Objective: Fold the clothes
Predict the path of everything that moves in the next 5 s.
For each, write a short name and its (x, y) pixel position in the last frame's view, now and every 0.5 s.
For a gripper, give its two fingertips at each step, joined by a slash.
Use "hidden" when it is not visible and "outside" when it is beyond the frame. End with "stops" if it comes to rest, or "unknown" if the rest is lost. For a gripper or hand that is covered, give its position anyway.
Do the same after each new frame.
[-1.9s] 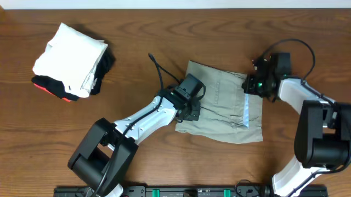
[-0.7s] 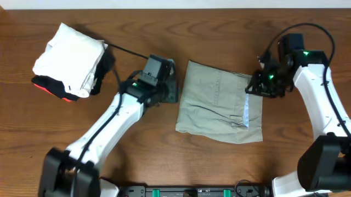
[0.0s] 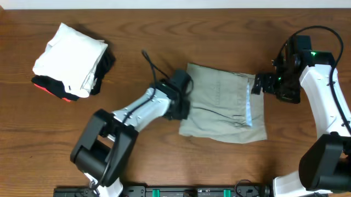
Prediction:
folded khaki shorts: (224, 105) (233, 108) (233, 108) (233, 108) (228, 106) (205, 97) (217, 99) stops
robot's left gripper: (181, 115)/(183, 115) (196, 133)/(196, 133) (214, 90)/(217, 91) (201, 83)/(203, 84) (192, 88)/(193, 88) (159, 92)/(159, 92) (179, 95)/(179, 95) (187, 99)/(188, 99) (196, 119)/(196, 119) (211, 124)/(211, 124) (225, 114)/(225, 114)

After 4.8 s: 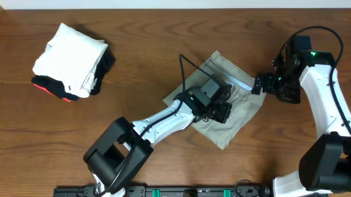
folded khaki shorts: (217, 99) (217, 99) (217, 99) (217, 99) (217, 99) (218, 95) (220, 89) (220, 89) (218, 89) (212, 91) (211, 94)
robot's left gripper: (230, 112)/(230, 112) (206, 126)/(207, 126) (208, 142)/(208, 142) (211, 138)/(212, 138) (212, 141)/(213, 141) (227, 134)/(227, 135) (224, 116)/(225, 116) (214, 82)/(214, 82) (191, 79)/(192, 79) (181, 94)/(181, 94) (180, 92)/(195, 91)

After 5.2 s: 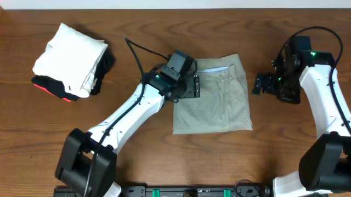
folded khaki shorts: (212, 95) (212, 95) (211, 95) (205, 97) (188, 85) (154, 72) (107, 51) (88, 48) (78, 50) (69, 51) (67, 51)
robot's left gripper: (177, 89)/(198, 89) (174, 101)/(194, 105) (180, 102)/(188, 103) (178, 104)/(179, 104) (168, 85)/(169, 85) (135, 70)/(136, 70) (90, 42)/(90, 42) (48, 37)/(49, 38) (41, 48)/(42, 48) (8, 63)/(38, 59) (3, 39)/(19, 30)

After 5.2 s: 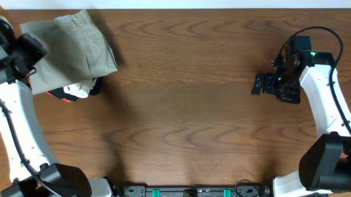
robot's left gripper: (32, 47)/(35, 45) (52, 55)/(73, 39) (53, 56)/(76, 38) stops
robot's right gripper: (252, 92)/(279, 100) (252, 92)/(279, 100) (252, 92)/(279, 100) (252, 92)/(279, 100) (253, 92)/(279, 99) (269, 86)/(301, 92) (287, 135)/(327, 131) (290, 155)/(331, 149) (273, 122)/(309, 117) (263, 105)/(296, 102) (255, 106)/(285, 105)

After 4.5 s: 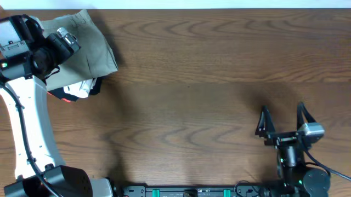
robot's left gripper: (54, 56)/(76, 38) (54, 56)/(76, 38) (54, 56)/(76, 38) (54, 56)/(76, 38) (54, 56)/(76, 38) (56, 67)/(80, 50) (79, 115)/(103, 101) (104, 128)/(128, 121) (105, 103)/(130, 104) (108, 106)/(133, 109) (114, 108)/(141, 116)
robot's right gripper: (263, 105)/(296, 102) (255, 106)/(285, 105) (254, 109)/(282, 109) stops

